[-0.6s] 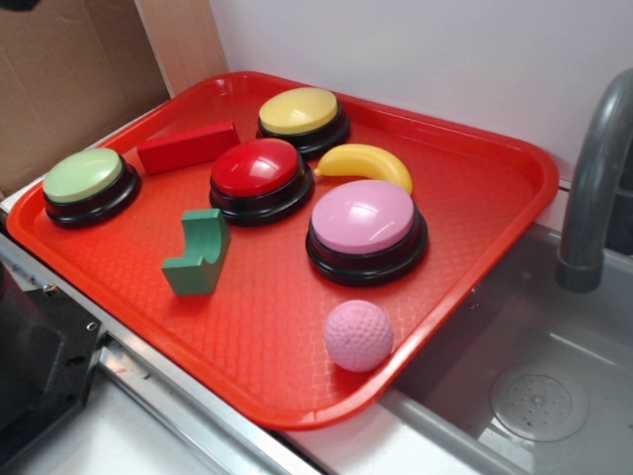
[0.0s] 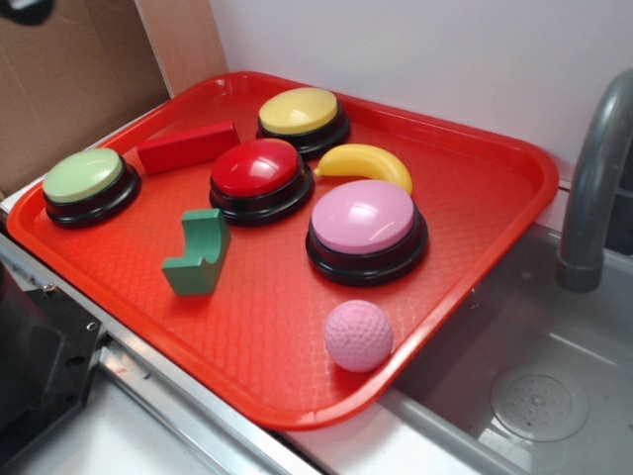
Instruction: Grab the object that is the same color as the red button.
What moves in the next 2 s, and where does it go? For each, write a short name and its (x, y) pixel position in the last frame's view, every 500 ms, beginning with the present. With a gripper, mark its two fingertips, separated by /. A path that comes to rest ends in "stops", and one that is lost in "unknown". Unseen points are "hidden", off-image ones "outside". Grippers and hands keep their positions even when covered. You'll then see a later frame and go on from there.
robot's right gripper: outside/(41, 10) (90, 9)/(117, 33) (152, 75)/(164, 106) (184, 128)/(194, 159) (199, 153)/(206, 174)

